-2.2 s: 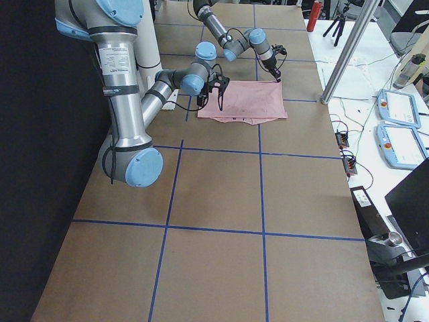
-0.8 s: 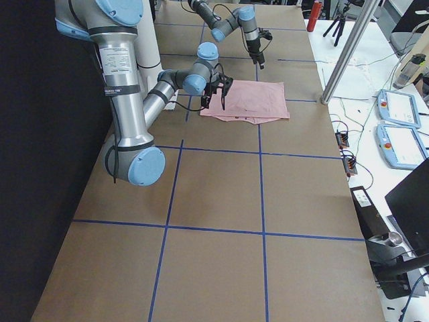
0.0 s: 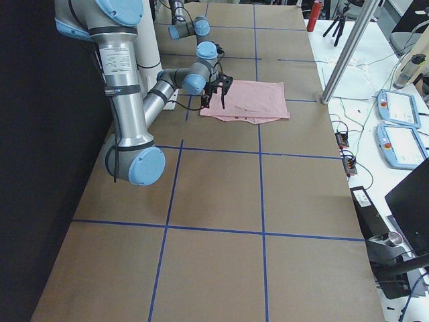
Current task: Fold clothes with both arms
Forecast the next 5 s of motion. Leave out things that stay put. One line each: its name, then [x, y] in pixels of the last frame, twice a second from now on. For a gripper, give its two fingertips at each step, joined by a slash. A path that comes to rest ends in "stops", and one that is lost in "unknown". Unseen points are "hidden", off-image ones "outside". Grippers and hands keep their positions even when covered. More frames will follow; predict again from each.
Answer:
robot's right gripper: [215, 94]/[208, 107] [216, 91]/[209, 105] [216, 91]/[210, 104] [217, 91]/[210, 104] [217, 92]/[210, 105] [219, 95]/[212, 108] [217, 101]/[208, 111] [213, 104]/[204, 114] [211, 108]/[202, 117] stops

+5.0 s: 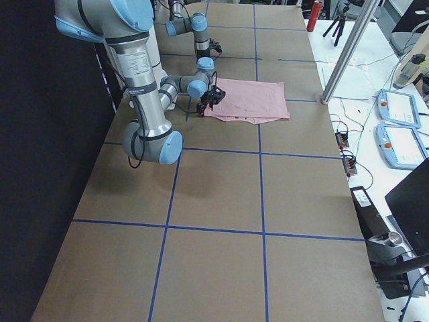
pink cloth: [246, 101] [246, 101] [246, 101] [245, 102] [246, 102] [244, 101] [240, 100] [240, 100] [246, 102] [253, 104] [258, 106]
robot's left gripper: [207, 78]/[207, 78] [207, 78]/[207, 78] [207, 78]/[207, 78] [207, 78]/[207, 78] [205, 76]/[205, 77] [194, 72]/[194, 72] [193, 70]/[194, 70] [214, 69]/[214, 69] [223, 73]/[223, 73] [241, 74]/[241, 74] [266, 69]/[271, 71]
robot's right gripper: [211, 108]/[203, 116] [209, 110]/[204, 115] [207, 112]/[206, 113] [207, 110]/[207, 110] [208, 103]/[208, 104] [199, 97]/[199, 98] [200, 96]/[200, 97] [221, 97]/[220, 98] [230, 99]/[230, 99] [248, 98]/[248, 99] [278, 107]/[276, 111]

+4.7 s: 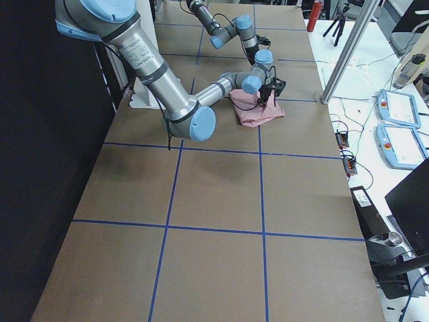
robot's left gripper: [257, 75]/[258, 75] [268, 66]/[274, 69] [269, 57]/[275, 61] [269, 30]/[272, 34] [261, 4]/[259, 11] outside outside/[246, 1] stops
robot's right gripper: [263, 103]/[263, 104] [284, 106]/[279, 113] [299, 109]/[293, 121] [298, 147]/[299, 163] [271, 176]/[276, 195] [247, 191]/[250, 215] [243, 198]/[245, 222] [237, 204]/[238, 229] [240, 205]/[241, 229] [246, 210]/[246, 234] [248, 205]/[249, 229]

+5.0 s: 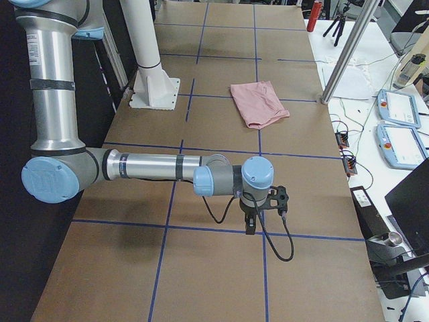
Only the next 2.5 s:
robot's right gripper: [248, 205]/[249, 229] [242, 201]/[241, 224] stops

